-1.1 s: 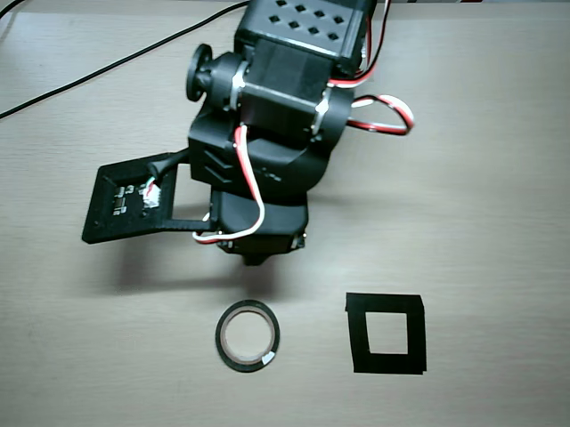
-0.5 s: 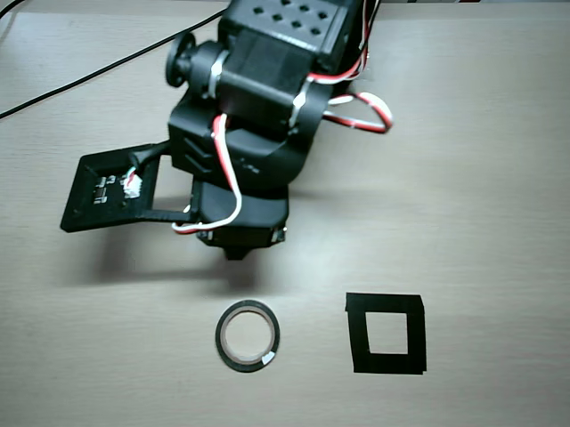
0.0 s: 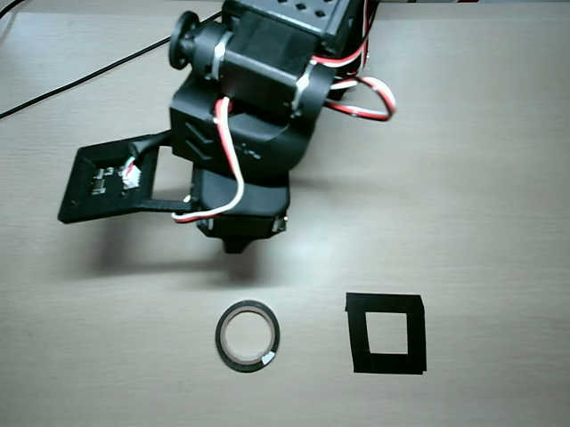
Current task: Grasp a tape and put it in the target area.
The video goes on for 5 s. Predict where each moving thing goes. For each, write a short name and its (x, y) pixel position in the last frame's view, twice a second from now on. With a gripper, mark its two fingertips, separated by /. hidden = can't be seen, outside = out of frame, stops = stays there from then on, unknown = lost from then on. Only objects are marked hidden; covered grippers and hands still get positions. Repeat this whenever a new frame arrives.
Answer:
black tape roll: (248, 335) (248, 335) (248, 335) (248, 335) (248, 335) (248, 329) (281, 338) (422, 330) hidden hidden hidden
black robot gripper: (234, 252)/(236, 244) (234, 251)/(236, 243) (244, 269)/(247, 256) (259, 303)/(263, 281) (253, 318)/(260, 290) (251, 310)/(254, 298) (281, 322)/(282, 310) (417, 310)/(413, 298) (399, 319)/(395, 307) (390, 319)/(386, 302) (373, 336)/(370, 312)

